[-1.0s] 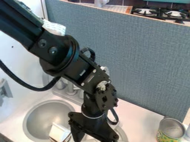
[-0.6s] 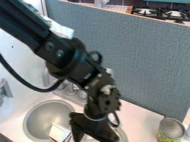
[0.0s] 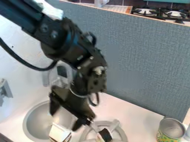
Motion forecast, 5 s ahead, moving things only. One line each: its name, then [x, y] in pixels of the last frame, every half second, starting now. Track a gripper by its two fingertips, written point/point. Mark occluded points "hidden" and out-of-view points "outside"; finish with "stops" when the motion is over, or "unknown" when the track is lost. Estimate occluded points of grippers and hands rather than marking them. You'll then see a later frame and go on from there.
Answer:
brown and white milk carton: [60, 136] [60, 136] [60, 136] [60, 136] [60, 136] [61, 137] [63, 137] [68, 131] [84, 111] [95, 100] [101, 97]
black robot gripper: [52, 115]/[74, 130] [47, 119]/[64, 129] [46, 121]/[62, 129] [46, 122]/[61, 130] [45, 126]/[61, 133] [49, 130]/[66, 138] [52, 132]/[69, 141] [56, 125]/[74, 133] [72, 104]/[89, 109] [86, 94]/[101, 98] [92, 91]/[107, 94]

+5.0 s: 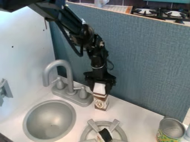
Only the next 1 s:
black robot gripper: [92, 91]/[107, 94] [93, 92]/[110, 94] [83, 95]/[102, 98]

